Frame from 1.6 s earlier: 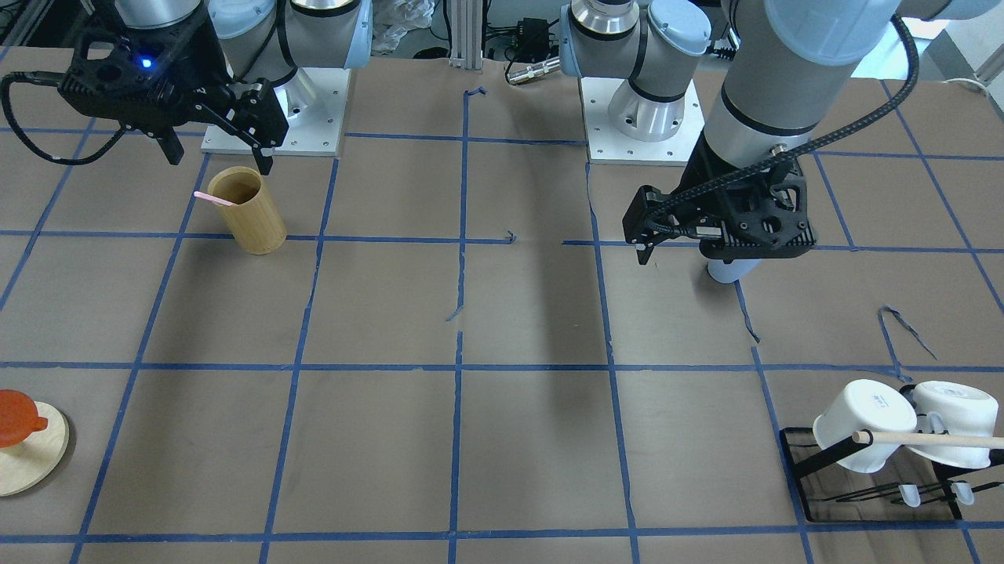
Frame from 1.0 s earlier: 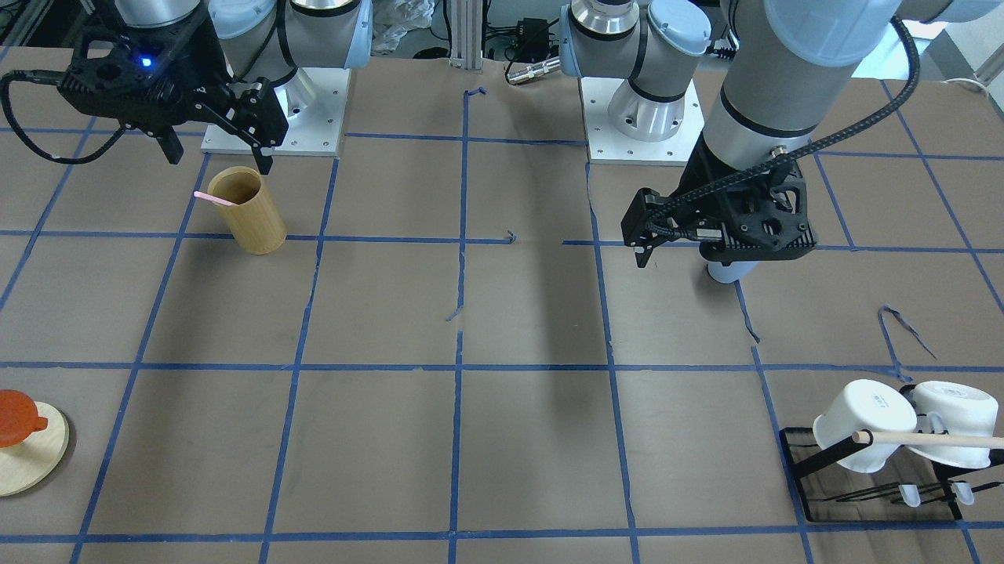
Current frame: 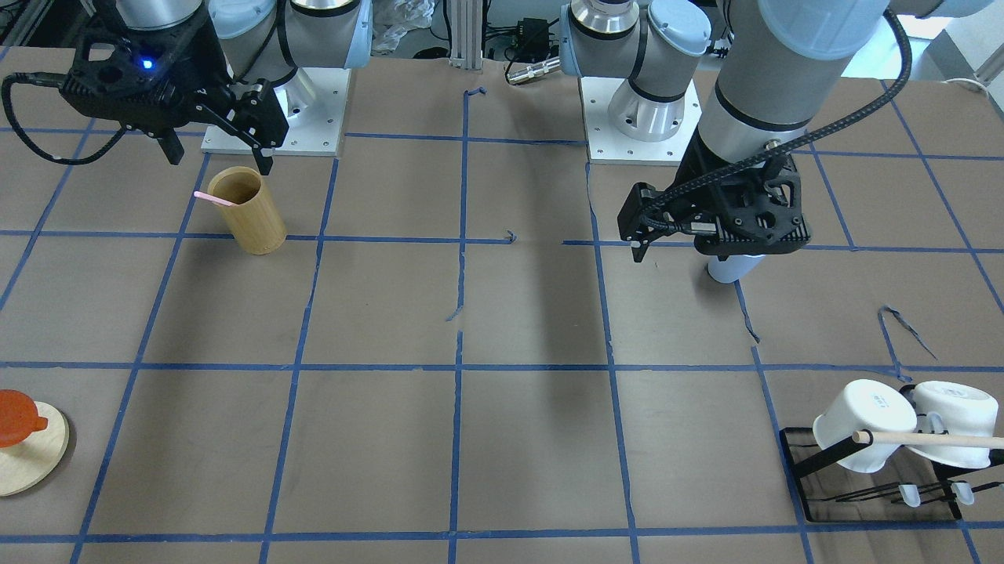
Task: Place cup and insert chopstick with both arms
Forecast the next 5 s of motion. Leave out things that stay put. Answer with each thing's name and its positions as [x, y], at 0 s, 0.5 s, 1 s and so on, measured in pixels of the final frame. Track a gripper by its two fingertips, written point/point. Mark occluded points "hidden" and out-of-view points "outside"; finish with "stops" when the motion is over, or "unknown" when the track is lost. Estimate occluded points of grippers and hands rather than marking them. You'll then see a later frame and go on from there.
robot's left gripper: [716, 253]/[640, 255] [715, 251]/[639, 253] [715, 251]/[639, 253] [716, 252]/[640, 255] [715, 255]/[639, 257] [712, 256]/[637, 258] [715, 269]/[648, 270] [754, 270]/[696, 274] [763, 247]/[708, 254] [745, 240]/[696, 244] [722, 250]/[712, 250]
robot's right gripper: [265, 171]/[183, 160] [264, 171]/[182, 161] [264, 171]/[182, 161] [265, 171]/[183, 161] [264, 172]/[182, 161] [262, 172]/[181, 161] [245, 179]/[162, 166] [234, 184]/[150, 173] [207, 192]/[125, 181] [207, 195]/[128, 186] [199, 198]/[124, 189]

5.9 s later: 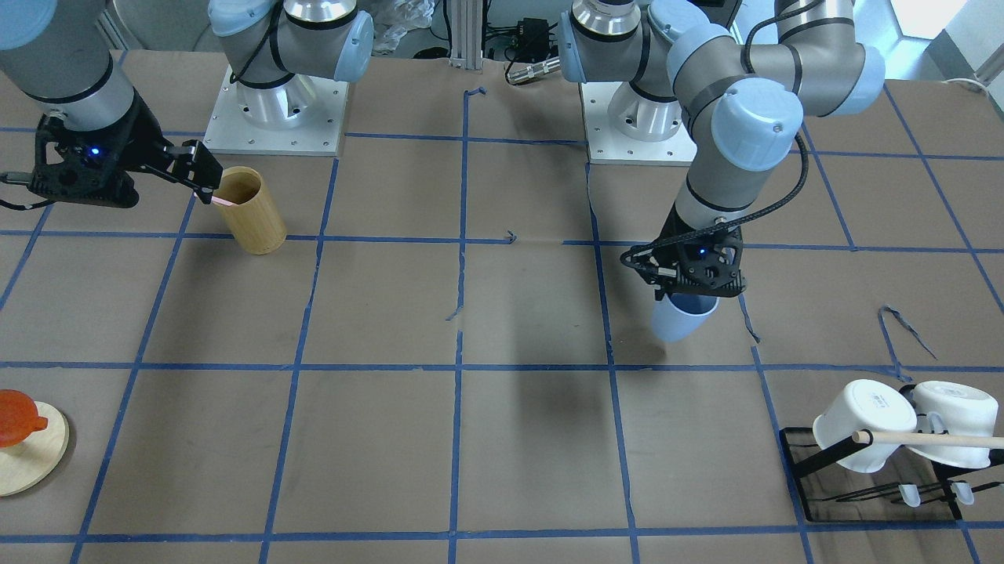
light blue cup: [682, 313] [599, 362] [516, 410] [483, 426] [472, 428] [463, 429] stops
robot's left gripper: [661, 296]/[659, 296] [566, 348]/[563, 348] [483, 401]/[479, 401] [454, 415]/[451, 415] [445, 412]/[431, 413] [462, 405]/[417, 409] [593, 347]/[514, 353] [687, 280]/[608, 285] [727, 237]/[652, 239] [759, 235]/[684, 240] [758, 241]/[684, 246]
robot's right gripper: [206, 198]/[133, 189] [208, 199]/[135, 192] [207, 217]/[136, 210] [226, 217]/[159, 213] [242, 197]/[179, 194] [237, 197]/[187, 195] [229, 208]/[187, 206] [225, 200]/[191, 198] [223, 198]/[195, 197] stops

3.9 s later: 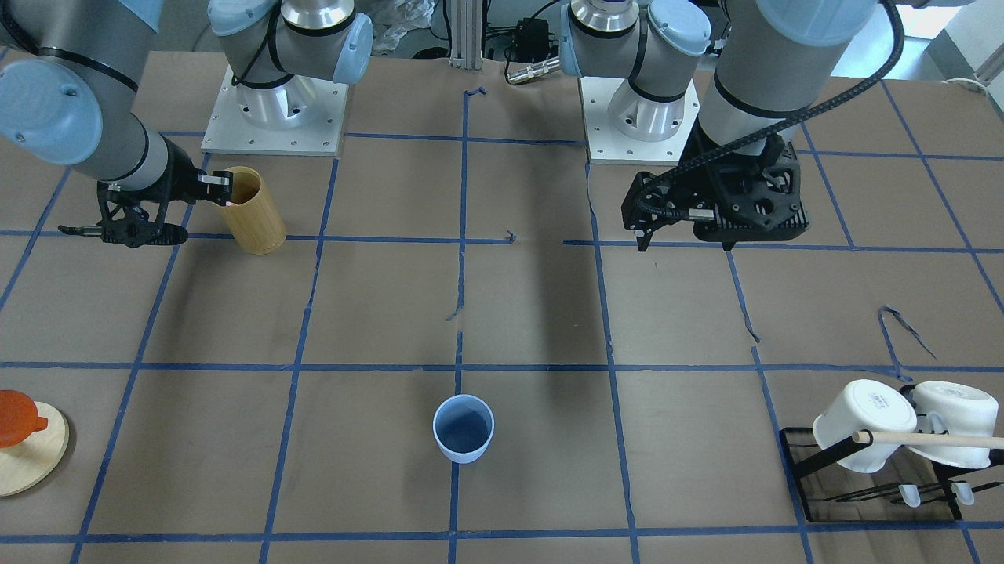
pink chopstick: [229, 205] [229, 205] [229, 205] [229, 205] [229, 205] [229, 205] [226, 199] [212, 173] [211, 166] [254, 222] [297, 277]
robot's left gripper: [722, 244]/[646, 245] [756, 233]/[682, 238] [758, 240]/[683, 246] [759, 241]/[684, 246] [760, 240]/[685, 246] [761, 241]/[685, 246] [758, 240]/[683, 245] [747, 247]/[673, 249] [752, 245]/[677, 248] [753, 243]/[677, 245] [744, 248]/[669, 249]
robot's right gripper: [224, 198]/[194, 196] [222, 201]/[196, 199] [219, 201]/[199, 200] [218, 199]/[202, 198] [217, 199]/[203, 198] [214, 198]/[207, 198] [210, 192]/[204, 191] [200, 162]/[194, 162] [161, 140]/[153, 140] [180, 190]/[171, 190] [268, 248]/[259, 248]

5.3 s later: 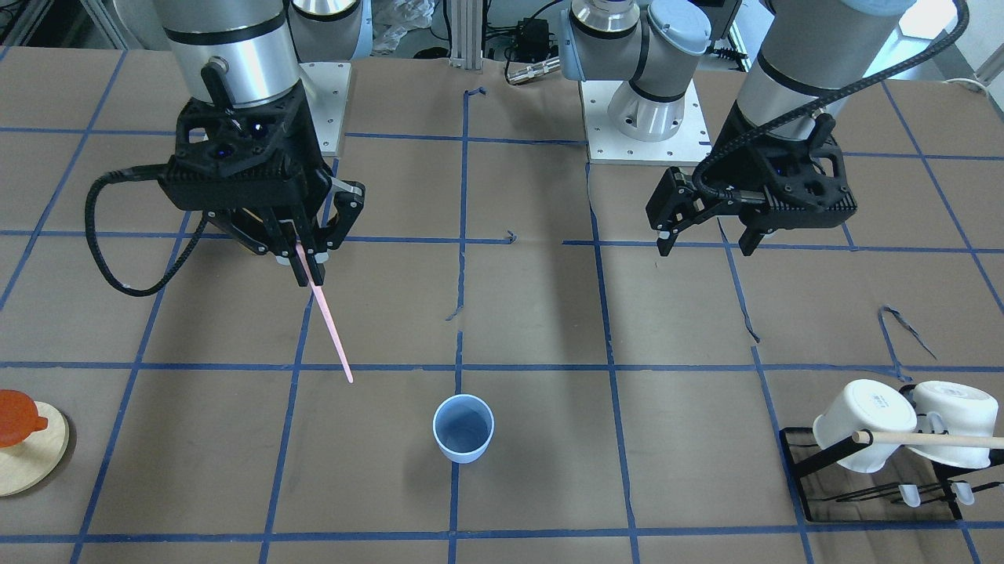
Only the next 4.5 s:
pink chopstick: [325, 313] [382, 335] [438, 357] [448, 364] [454, 373] [450, 383] [445, 394] stops
robot's right gripper: [316, 280]/[307, 281] [376, 324]/[367, 325] [433, 327]/[424, 327] [448, 337]/[440, 336] [449, 346]/[441, 345] [456, 345]/[408, 341] [426, 290]/[346, 286] [352, 224]/[269, 227] [259, 213]/[176, 212] [255, 192]/[173, 191]

